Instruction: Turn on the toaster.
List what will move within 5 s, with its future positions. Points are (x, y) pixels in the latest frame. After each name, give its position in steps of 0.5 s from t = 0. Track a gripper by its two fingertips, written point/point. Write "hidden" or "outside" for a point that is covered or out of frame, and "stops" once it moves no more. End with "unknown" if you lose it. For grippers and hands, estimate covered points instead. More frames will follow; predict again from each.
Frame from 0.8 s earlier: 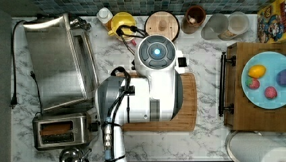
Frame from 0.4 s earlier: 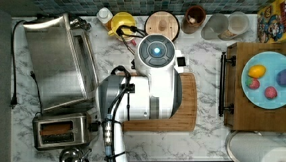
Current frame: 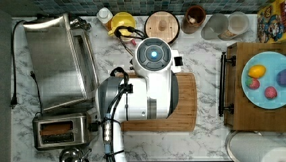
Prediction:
gripper: (149, 74)/(145, 71) (134, 88)/(130, 86) (126, 108)/(123, 107) (115, 114)/(110, 114) (103, 123)/(99, 124) (103, 126)/(100, 127) (100, 126)/(96, 127) (99, 122)/(95, 123) (97, 126)/(93, 126) (97, 124)/(94, 124) (99, 122)/(96, 123)

